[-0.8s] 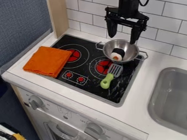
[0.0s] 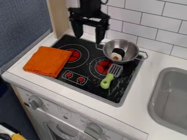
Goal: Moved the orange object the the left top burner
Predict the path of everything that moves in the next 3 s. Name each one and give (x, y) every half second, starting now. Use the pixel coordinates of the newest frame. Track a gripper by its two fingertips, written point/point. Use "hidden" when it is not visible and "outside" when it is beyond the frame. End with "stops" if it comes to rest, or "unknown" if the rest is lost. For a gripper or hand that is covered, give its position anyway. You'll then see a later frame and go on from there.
orange folded cloth: (48, 61) (48, 61) (48, 61) (52, 58) (73, 52) (87, 48) (85, 47)
steel pan with two handles: (121, 51) (121, 51) (121, 51) (121, 51) (123, 51) (125, 52) (126, 52)
black robot gripper: (78, 38)/(98, 44) (56, 48)/(73, 54) (33, 58)/(48, 64) (43, 58)/(57, 65) (66, 51)/(78, 57) (79, 46)/(91, 52) (75, 45)/(88, 51)

